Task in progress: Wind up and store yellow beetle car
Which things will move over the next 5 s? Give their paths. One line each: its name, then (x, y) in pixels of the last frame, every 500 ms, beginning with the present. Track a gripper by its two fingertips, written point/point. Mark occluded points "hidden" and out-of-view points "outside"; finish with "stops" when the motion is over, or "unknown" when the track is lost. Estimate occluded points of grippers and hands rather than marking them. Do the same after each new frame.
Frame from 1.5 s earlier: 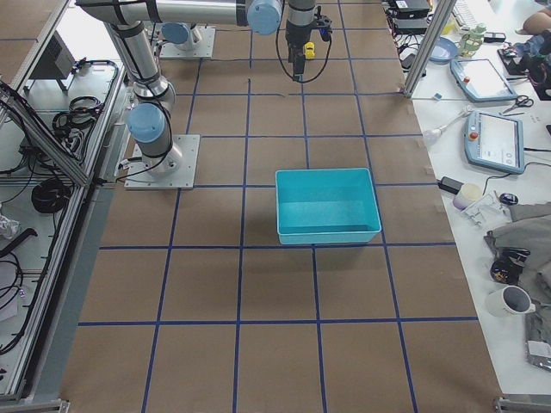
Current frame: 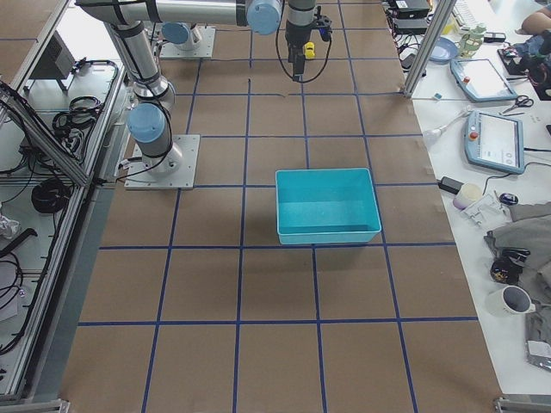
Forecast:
robot's left gripper: outside outside outside outside outside outside/(291, 1) (308, 10)/(292, 15) (312, 31)/(295, 32) (316, 40)/(298, 40) (319, 44)/(302, 45) (317, 47)/(300, 49)

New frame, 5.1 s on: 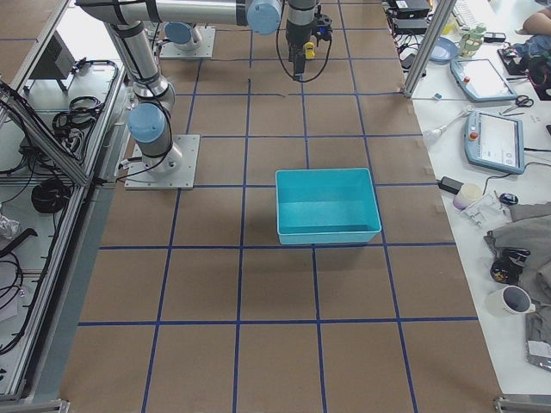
robot's left gripper: (316, 47)/(301, 49) (316, 48)/(302, 49) (316, 50)/(302, 51) (314, 51)/(303, 52) (312, 51)/(304, 52) (312, 49)/(304, 49) (312, 46)/(304, 46) (312, 42)/(303, 42) (311, 38)/(303, 38) (311, 36)/(303, 36) (311, 34)/(303, 34)

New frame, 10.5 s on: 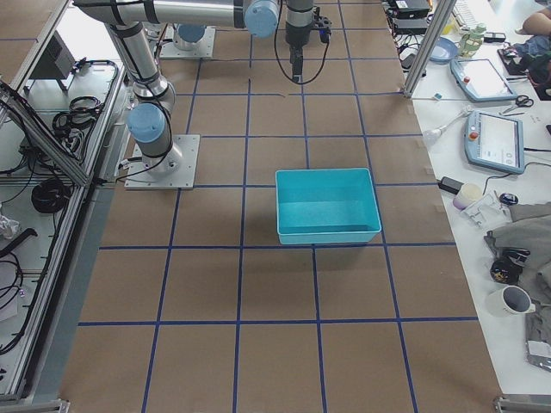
yellow toy beetle car: hidden hidden (300, 93) (300, 97) (300, 104) (300, 111) stops
robot's left gripper: (308, 30)/(295, 30) (311, 28)/(294, 28) (314, 25)/(297, 26) (321, 16)/(304, 20) (325, 6)/(311, 14) outside/(313, 8) outside outside stops
robot's right gripper: (293, 64)/(295, 81) (293, 64)/(295, 81) (293, 64)/(295, 81) (293, 64)/(295, 81) (293, 65)/(296, 82) (295, 69)/(304, 85) (296, 84)/(315, 94) (296, 90)/(316, 95) (292, 102)/(311, 106) (291, 108)/(310, 112) (292, 111)/(308, 115)

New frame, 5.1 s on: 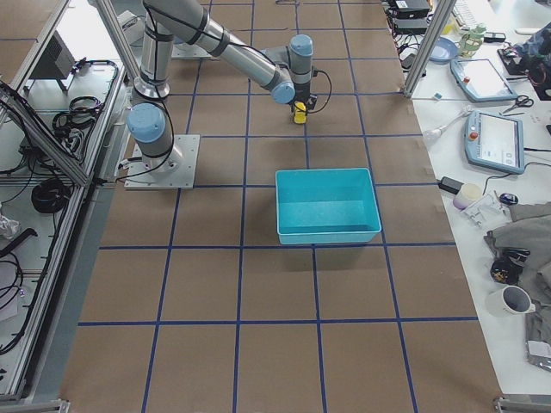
yellow toy beetle car: (300, 113) (310, 106) (325, 108) (333, 128) (334, 159) (335, 190) (335, 208) stops
robot's right gripper: (293, 111)/(307, 115) (302, 108)/(312, 111) (322, 102)/(333, 106) (329, 134)/(342, 137) (322, 173)/(336, 175) (327, 200)/(340, 201) (329, 210)/(341, 210) (330, 212)/(342, 213) (329, 196)/(356, 198) (315, 158)/(339, 173) (306, 117)/(316, 139)

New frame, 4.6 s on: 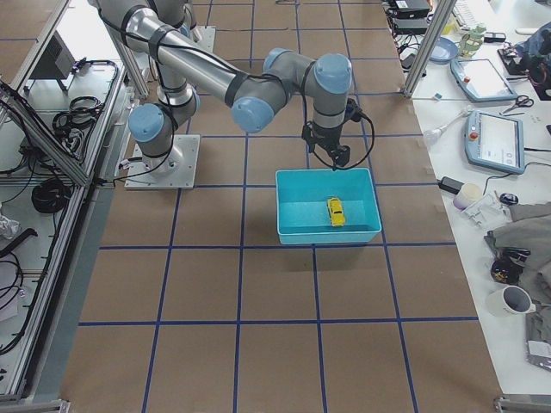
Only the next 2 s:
robot's right gripper: (314, 154)/(336, 170) (306, 113)/(316, 135) (305, 73)/(306, 92) (299, 61)/(297, 79) (294, 58)/(293, 75)

